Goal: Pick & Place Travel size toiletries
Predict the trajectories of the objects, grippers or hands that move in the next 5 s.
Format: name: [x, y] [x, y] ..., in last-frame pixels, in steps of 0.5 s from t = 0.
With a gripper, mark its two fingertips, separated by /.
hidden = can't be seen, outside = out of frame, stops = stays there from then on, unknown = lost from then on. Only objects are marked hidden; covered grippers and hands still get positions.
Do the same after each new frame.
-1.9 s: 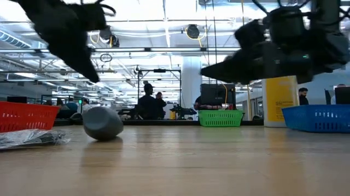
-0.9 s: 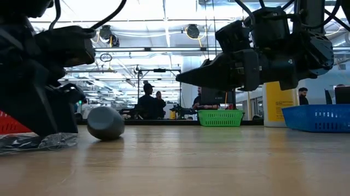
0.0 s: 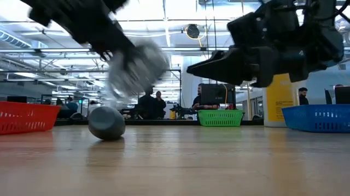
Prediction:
dark item in clear plastic bag: [137, 71] [178, 78] [189, 81] [233, 78] [277, 75] [305, 80] [307, 97] [309, 99] [311, 101] hidden hidden
robot's left gripper: [127, 44]/[127, 44] [167, 65]/[167, 65] [178, 80]/[177, 78] [179, 61]/[177, 50] [165, 95]/[172, 92] [155, 109]/[163, 110] [156, 111]/[164, 112] stops
robot's right gripper: [191, 70]/[188, 69] [202, 86]/[194, 59] [202, 81]/[198, 71] [201, 71]/[200, 70] [263, 51]/[263, 52] [309, 60]/[310, 60] [308, 77]/[309, 78] [306, 89]/[309, 90] [307, 81]/[318, 86] [306, 77]/[311, 79] [317, 100]/[317, 100]

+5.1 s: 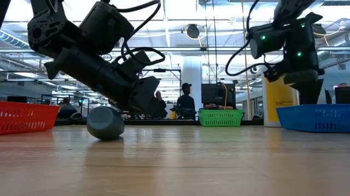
gray travel bottle: [106, 123] [106, 123] [106, 123] [118, 123] [142, 123] [183, 123] [198, 119] [204, 112] [215, 104] [221, 102] [222, 105]
robot's left gripper: [158, 113]/[166, 114] [158, 113]/[166, 114] [143, 100]/[149, 104] [77, 101]/[70, 92] [126, 128]/[123, 125] [174, 128]/[176, 126] [173, 133]/[177, 130] [162, 139]/[166, 140] stops
robot's right gripper: [314, 103]/[314, 102] [303, 91]/[303, 91] [202, 76]/[202, 76] [188, 100]/[185, 98] [199, 98]/[187, 96] [187, 105]/[187, 109] [204, 131]/[209, 128] [208, 94]/[213, 95] [224, 88]/[226, 86] [226, 103]/[223, 100] [230, 103]/[226, 99]

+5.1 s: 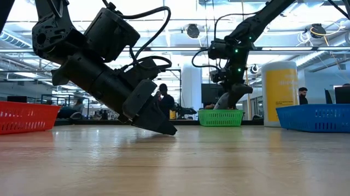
robot's left gripper: [163, 138]/[167, 139] [163, 138]/[167, 139] [163, 138]/[167, 139] [163, 138]/[167, 138] [162, 138]/[166, 139] [161, 138]/[166, 138] [178, 106]/[185, 101] [157, 57]/[163, 53] [125, 56]/[130, 51] [105, 65]/[109, 60] [93, 73]/[94, 67]
robot's right gripper: [231, 104]/[227, 99] [233, 100]/[228, 93] [224, 104]/[222, 102] [217, 108]/[217, 108] [234, 81]/[234, 81] [259, 35]/[258, 36] [270, 51]/[270, 51] [271, 77]/[271, 77] [284, 79]/[284, 79] [281, 52]/[281, 52] [279, 54]/[279, 54]

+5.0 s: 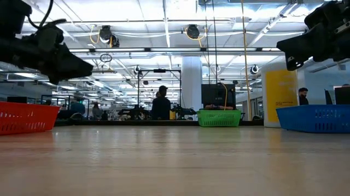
robot's left gripper: [93, 73]/[94, 67] [86, 51]/[85, 51] [84, 49]/[84, 48] [85, 51]/[85, 51] [84, 49]/[83, 48] [81, 45]/[80, 44] stops

